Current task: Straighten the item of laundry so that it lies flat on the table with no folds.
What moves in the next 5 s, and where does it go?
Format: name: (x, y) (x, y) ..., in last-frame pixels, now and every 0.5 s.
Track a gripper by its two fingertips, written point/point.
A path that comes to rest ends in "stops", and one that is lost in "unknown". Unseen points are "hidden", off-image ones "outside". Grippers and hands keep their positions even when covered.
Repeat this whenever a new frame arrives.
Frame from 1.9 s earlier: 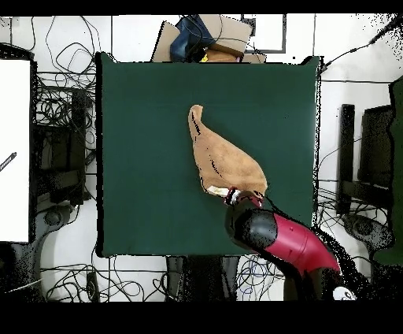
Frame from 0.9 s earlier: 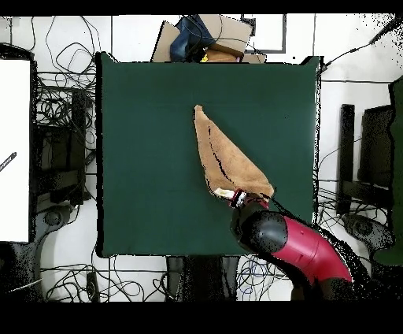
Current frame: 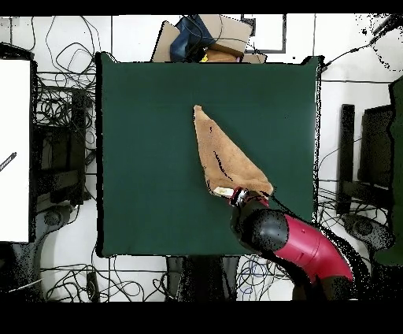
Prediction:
tan towel: (229, 163) (229, 164) (228, 165) (227, 166) (230, 167) (233, 169) (233, 169) (233, 170) (234, 170) (233, 168) (234, 167)

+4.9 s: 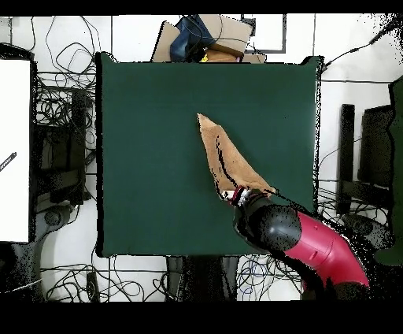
gripper: (247, 193)/(247, 193) (240, 191)/(252, 196) (238, 187)/(251, 192) (207, 179)/(220, 181) (187, 186)/(199, 186) (189, 187)/(201, 189) (192, 187)/(203, 189) (193, 188)/(205, 189) (195, 186)/(206, 188) (197, 180)/(209, 181) (199, 176)/(211, 179)

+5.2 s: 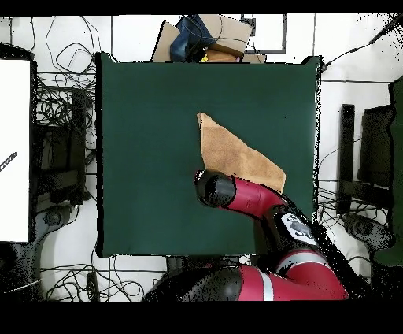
tan towel: (237, 166) (237, 166) (237, 166) (236, 166) (236, 166) (236, 166) (235, 166) (232, 166) (230, 165) (228, 166) (222, 170)
gripper: (203, 176)/(211, 177) (211, 176)/(211, 176) (210, 176)/(210, 176) (208, 173)/(208, 173) (208, 173)/(208, 173) (208, 173)/(208, 173) (208, 173)/(208, 173) (202, 169)/(202, 169) (200, 169)/(200, 169) (199, 169)/(199, 169) (189, 176)/(189, 176)

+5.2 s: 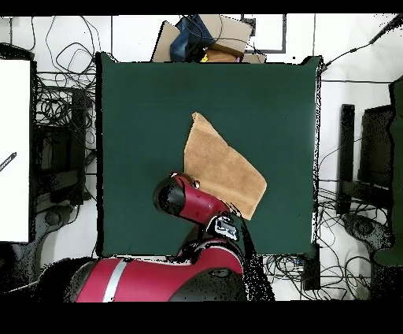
tan towel: (219, 172) (217, 175) (215, 176) stops
gripper: (186, 178)/(186, 178) (185, 183)/(185, 183) (183, 187)/(183, 187) (172, 195)/(172, 195) (164, 208)/(164, 208) (164, 212)/(164, 212) (166, 205)/(166, 205) (168, 200)/(168, 200) (178, 191)/(178, 191) (183, 190)/(183, 190) (183, 189)/(183, 189)

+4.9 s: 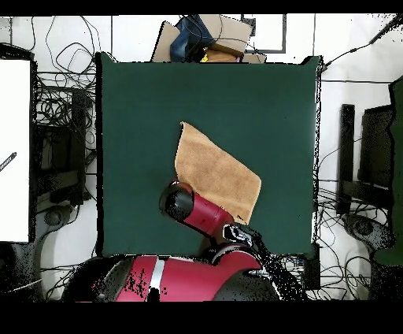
gripper: (183, 189)/(183, 189) (181, 189)/(181, 189) (177, 187)/(177, 187) (178, 183)/(178, 183) (180, 180)/(180, 180) (185, 176)/(185, 176) stops

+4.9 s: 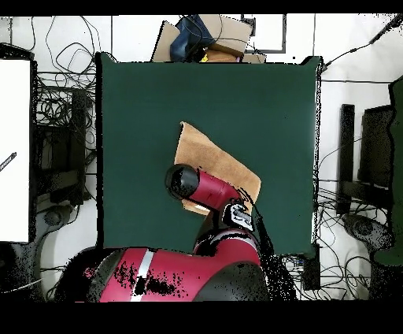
tan towel: (213, 179) (213, 179) (213, 179) (213, 178) (213, 178) (213, 178) (212, 178) (209, 177) (201, 176) (195, 175) (192, 175)
gripper: (187, 175)/(187, 175) (187, 175)/(187, 175) (187, 175)/(187, 175) (187, 175)/(187, 175) (187, 175)/(187, 175) (186, 175)/(186, 175) (186, 175)/(186, 175) (184, 174)/(184, 174) (175, 172)/(175, 172) (165, 171)/(165, 171) (164, 171)/(164, 171)

